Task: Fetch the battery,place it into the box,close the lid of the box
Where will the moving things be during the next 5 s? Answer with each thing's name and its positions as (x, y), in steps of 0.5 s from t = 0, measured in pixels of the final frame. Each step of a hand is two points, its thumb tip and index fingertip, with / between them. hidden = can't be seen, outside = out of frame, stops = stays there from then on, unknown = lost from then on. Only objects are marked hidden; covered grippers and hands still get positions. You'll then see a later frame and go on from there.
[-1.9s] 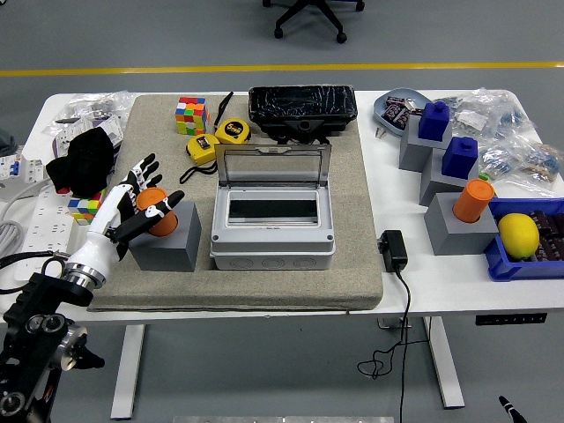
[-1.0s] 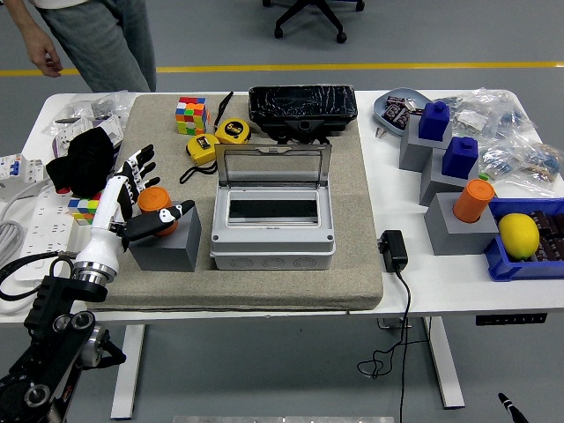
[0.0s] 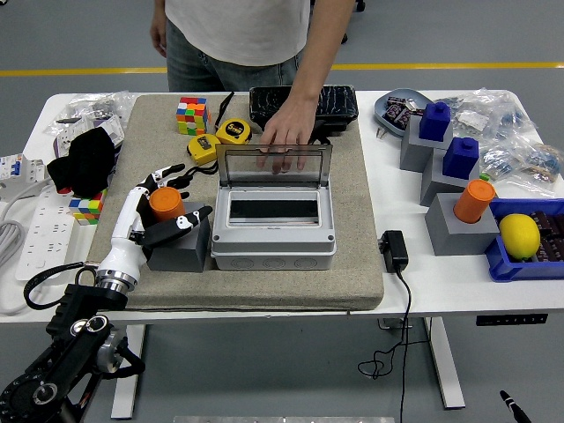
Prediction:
orange cylindrical battery: (169, 211) (169, 211) (165, 215) (159, 212) (157, 195) (208, 172) (270, 195) (295, 209) (280, 204) (274, 202) (271, 200)
left robot hand: (211, 209)/(183, 167) (212, 210)/(188, 193) (211, 208)/(182, 198) (204, 197)/(174, 189) (202, 167)/(174, 169) (265, 178)/(233, 156) (320, 216)/(297, 173) (347, 236)/(321, 185) (330, 229)/(305, 179) (325, 219)/(297, 179) (323, 215)/(293, 179)
right robot hand: (501, 392)/(500, 421) (503, 391)/(502, 421) (507, 389)/(507, 421) (508, 389)/(508, 421) (509, 389)/(509, 421) (512, 386)/(514, 419) stops
human hand on the left: (165, 48)/(166, 56) (197, 38)/(196, 48) (202, 48)/(200, 60) (202, 53)/(201, 63) stops

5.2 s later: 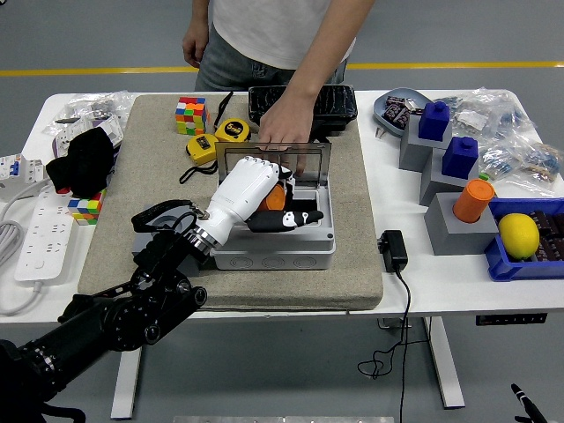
orange cylindrical battery: (269, 200) (273, 203) (269, 208) (251, 213) hidden (248, 211) (250, 213) (273, 216) (288, 217) stops
left robot hand: (322, 215)/(292, 179) (328, 221)/(308, 178) (333, 226)/(323, 176) (332, 224)/(321, 173) (338, 219)/(329, 164) (320, 176)/(300, 116) (253, 123)/(216, 58) (218, 108)/(177, 44) (226, 124)/(189, 70) (247, 147)/(216, 109) (266, 169)/(239, 134)
human hand on the left: (200, 56)/(199, 67) (201, 56)/(200, 67) (201, 56)/(200, 67) (200, 56)/(199, 67) (200, 56)/(199, 66) (199, 53)/(199, 63) (201, 43)/(200, 53) (200, 42)/(200, 52) (199, 47)/(198, 57) (198, 51)/(197, 61) (197, 54)/(196, 64)
human hand on the right: (261, 150)/(257, 174) (261, 150)/(257, 174) (261, 150)/(257, 174) (261, 150)/(257, 173) (262, 148)/(259, 172) (301, 152)/(300, 171) (309, 194)/(278, 204) (320, 197)/(306, 214) (324, 174)/(331, 197) (274, 155)/(273, 178) (264, 150)/(261, 175)

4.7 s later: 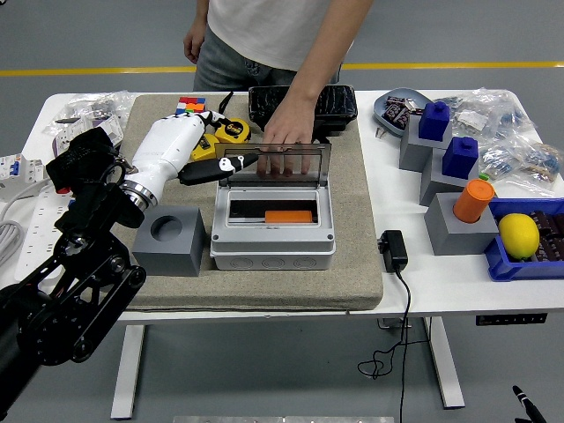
transparent hinged box lid: (273, 164) (274, 166) (274, 172) (274, 179) (274, 195) (273, 204) stops
left robot hand: (256, 157)/(229, 123) (272, 178)/(245, 141) (288, 202)/(262, 158) (299, 219)/(278, 173) (299, 232)/(278, 189) (295, 195)/(268, 148) (193, 113)/(175, 82) (101, 87)/(95, 79) (97, 121)/(109, 118) (68, 112)/(107, 110) (69, 111)/(106, 110)
human hand on the left: (197, 54)/(196, 63) (196, 54)/(195, 64) (196, 55)/(195, 64) (187, 48)/(186, 57) (171, 30)/(170, 40) outside outside outside outside outside outside
human hand on the right: (265, 151)/(261, 175) (263, 149)/(261, 175) (262, 148)/(261, 174) (259, 145)/(261, 174) (258, 143)/(261, 175) (180, 109)/(188, 128) outside outside outside outside outside

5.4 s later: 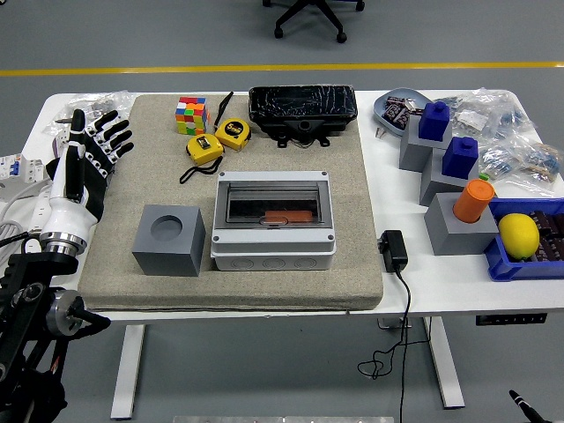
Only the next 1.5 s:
left robot hand: (78, 110)/(115, 113) (89, 110)/(126, 113) (96, 114)/(131, 118) (98, 115)/(133, 119)
right robot hand: (511, 391)/(519, 421) (532, 411)/(538, 421) (528, 404)/(534, 421) (519, 390)/(525, 421)

